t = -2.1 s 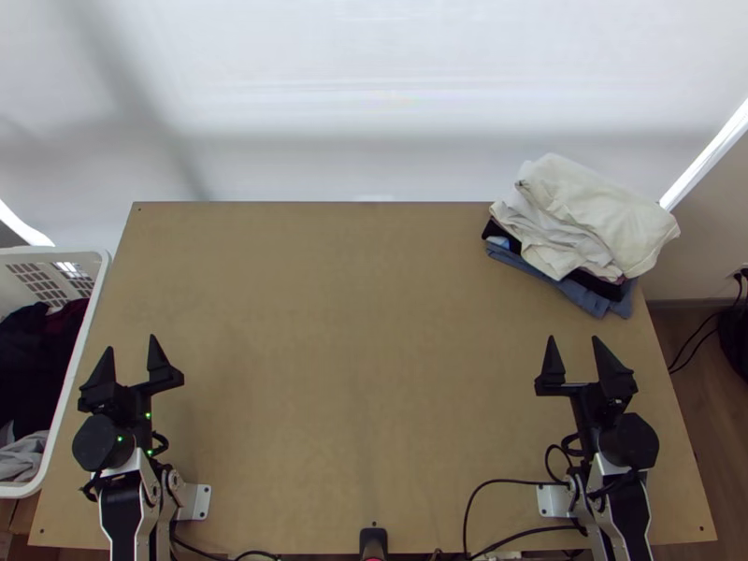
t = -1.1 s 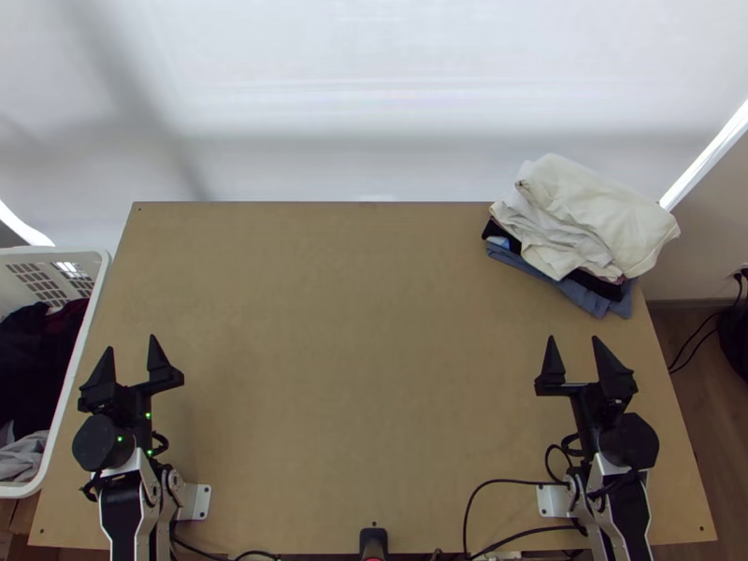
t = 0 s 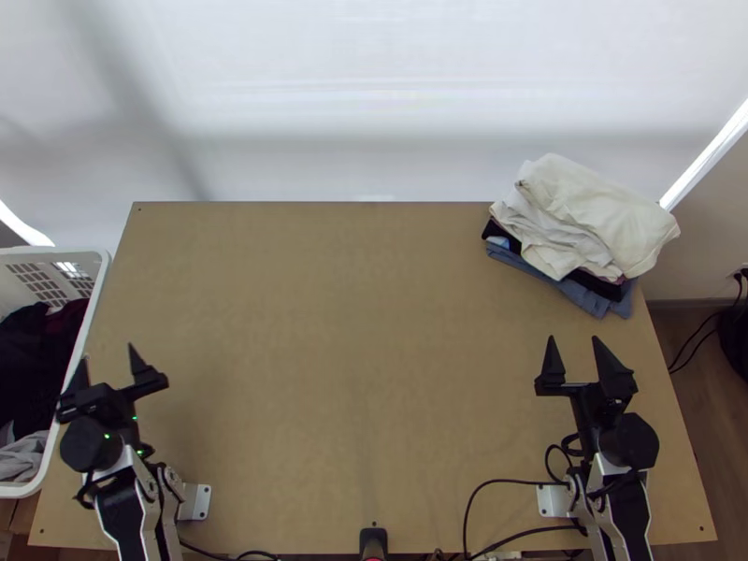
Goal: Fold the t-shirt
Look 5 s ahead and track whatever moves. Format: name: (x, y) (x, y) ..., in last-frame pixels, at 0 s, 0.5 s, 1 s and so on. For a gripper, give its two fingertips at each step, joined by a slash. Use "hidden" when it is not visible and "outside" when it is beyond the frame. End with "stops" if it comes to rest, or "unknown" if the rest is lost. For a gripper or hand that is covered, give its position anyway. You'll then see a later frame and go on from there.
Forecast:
black t-shirt: (16, 356) (16, 356) (16, 356) (16, 356) (16, 356) (16, 356) (17, 348) (20, 321) (96, 285) (244, 287) (405, 298)
robot's left gripper: (107, 348)/(107, 348) (14, 314)/(14, 314) outside outside (12, 348)/(12, 348) (11, 348)/(11, 348) outside outside (36, 186)/(88, 163) (274, 209)/(327, 217) (455, 205)/(518, 229)

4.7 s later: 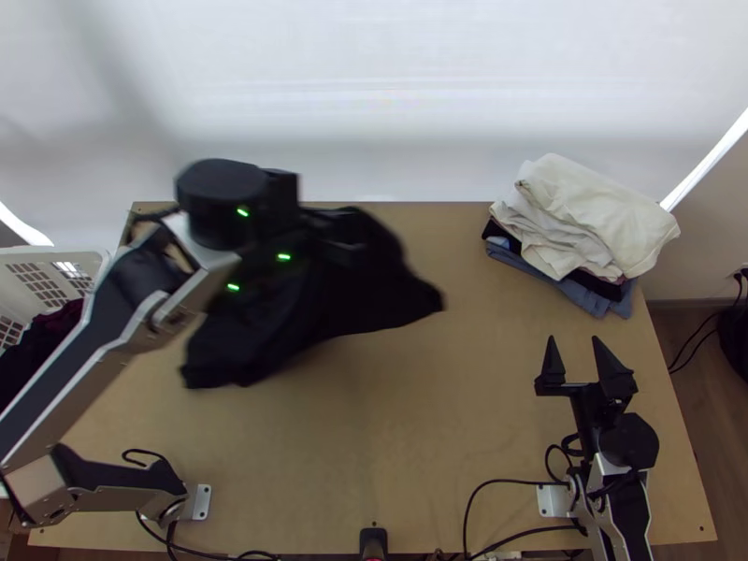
black t-shirt: (310, 298) (468, 298) (410, 298) (338, 304) (305, 310) (298, 313) stops
robot's left gripper: (344, 204)/(398, 220) (502, 193)/(577, 219) (338, 143)/(387, 134) (196, 235)/(220, 217) (141, 297)/(169, 273) (131, 322)/(157, 301) (134, 333)/(164, 314) (160, 318)/(160, 318) (168, 326)/(207, 312) (163, 326)/(194, 313) (151, 329)/(183, 315)
robot's right gripper: (574, 335)/(574, 335) (574, 335)/(574, 335) (574, 335)/(574, 335) (574, 335)/(574, 335) (574, 335)/(574, 335) (574, 335)/(574, 335) (571, 335)/(571, 335) (562, 336)/(562, 336) (546, 322)/(546, 322) (460, 264)/(460, 264) (391, 253)/(391, 253)

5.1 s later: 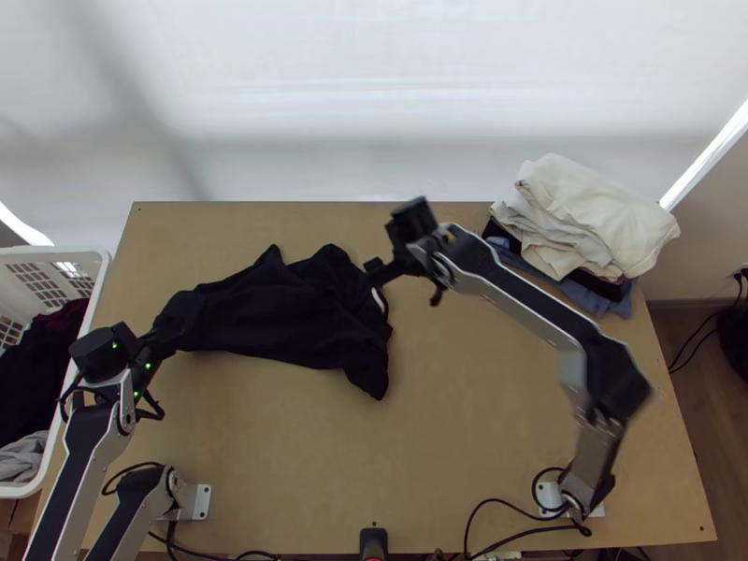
black t-shirt: (297, 314) (296, 314) (296, 316) (303, 331) (302, 335) stops
robot's left gripper: (150, 330)/(182, 315) (139, 332)/(180, 316) (135, 332)/(176, 316) (151, 324)/(158, 321) (156, 323)/(156, 323) (156, 324)/(156, 324) (120, 323)/(120, 323) stops
robot's right gripper: (387, 255)/(387, 255) (366, 273)/(366, 273) (374, 296)/(374, 296) (409, 324)/(409, 324) (422, 282)/(422, 282) (383, 259)/(383, 259) (371, 273)/(371, 273) (365, 284)/(365, 284) (362, 286)/(362, 286) (354, 309)/(354, 309) (350, 316)/(350, 316)

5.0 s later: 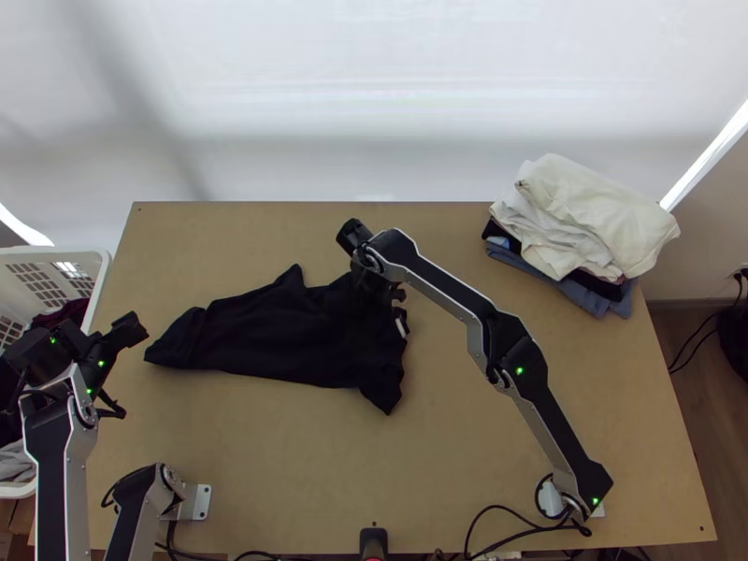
black t-shirt: (297, 338) (298, 334) (299, 331) (299, 328) (300, 328) (300, 328) (300, 328) (300, 328) (314, 321) (324, 313) (348, 293)
robot's left gripper: (118, 320)/(118, 320) (118, 320)/(118, 320) (119, 319)/(119, 319) (122, 319)/(122, 319) (123, 320)/(123, 320) (123, 320)/(123, 320) (122, 320)/(122, 320) (132, 317)/(132, 317) (186, 275)/(186, 275) (260, 254)/(260, 254) (278, 224)/(278, 224)
robot's right gripper: (350, 316)/(350, 316) (315, 252)/(315, 252) (338, 244)/(338, 244) (356, 254)/(356, 254) (359, 283)/(359, 283) (351, 277)/(351, 277) (351, 282)/(351, 282) (355, 278)/(355, 278) (372, 253)/(372, 253) (377, 246)/(377, 246) (372, 194)/(372, 194)

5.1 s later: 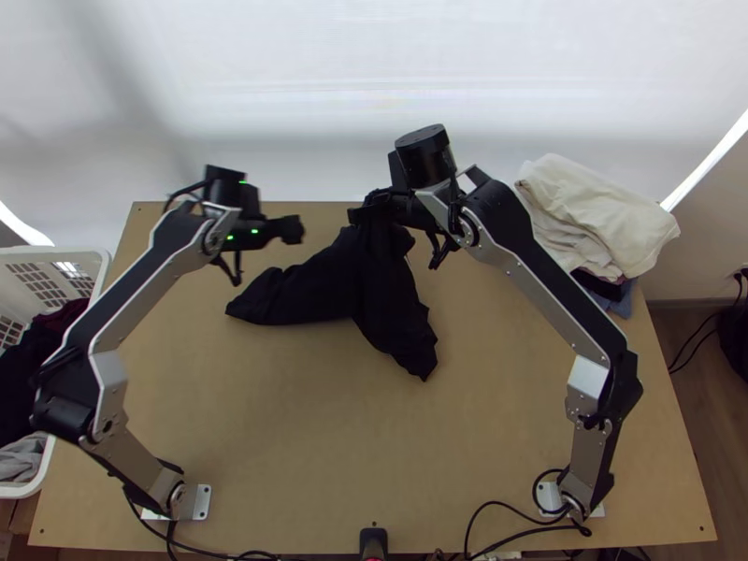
black t-shirt: (354, 289) (355, 289) (349, 272) (338, 245) (338, 225) (393, 250) (388, 250) (382, 255) (376, 259) (372, 254) (364, 238)
robot's left gripper: (294, 232)/(294, 232) (344, 224)/(344, 224) (349, 245)/(349, 245) (325, 221)/(325, 221) (259, 187)/(259, 187) (249, 280)/(249, 280) (291, 220)/(291, 220) (327, 247)/(327, 247) (329, 256)/(329, 256) (332, 247)/(332, 247) (226, 182)/(226, 182)
robot's right gripper: (372, 194)/(372, 194) (366, 198)/(366, 198) (368, 195)/(368, 195) (389, 175)/(389, 175) (406, 154)/(406, 154) (442, 144)/(442, 144) (412, 150)/(412, 150) (393, 149)/(393, 149) (387, 152)/(387, 152) (388, 150)/(388, 150) (449, 114)/(449, 114)

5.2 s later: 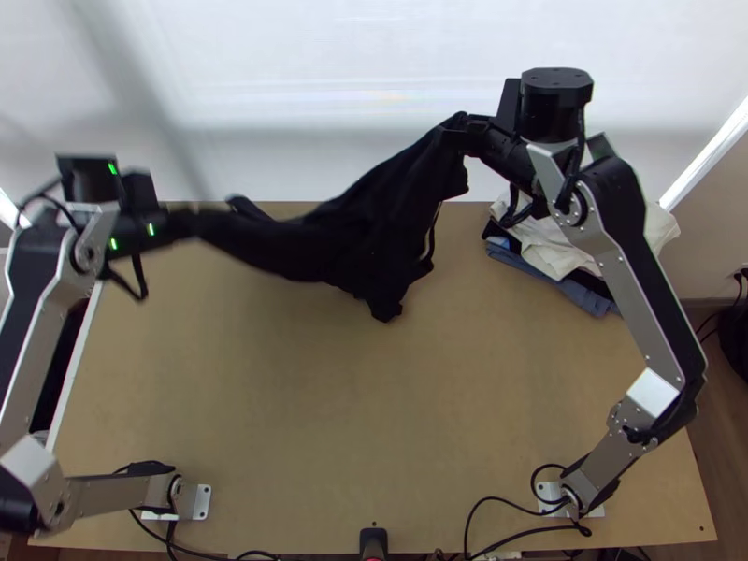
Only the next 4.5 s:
black t-shirt: (360, 229) (355, 262) (351, 271) (350, 272) (349, 273) (349, 273) (349, 273) (349, 269) (338, 239) (324, 206)
robot's left gripper: (210, 222)/(210, 222) (255, 345)/(255, 345) (242, 260)/(242, 260) (254, 249)/(254, 249) (260, 244)/(260, 244) (277, 246)/(277, 246) (277, 242)/(277, 242) (279, 238)/(279, 238) (193, 151)/(237, 141) (70, 90)/(122, 68)
robot's right gripper: (461, 113)/(461, 113) (456, 123)/(456, 123) (453, 127)/(453, 127) (446, 129)/(446, 129) (437, 134)/(437, 134) (436, 134)/(436, 134) (434, 135)/(434, 135) (434, 134)/(434, 134) (471, 107)/(471, 107) (531, 75)/(531, 75)

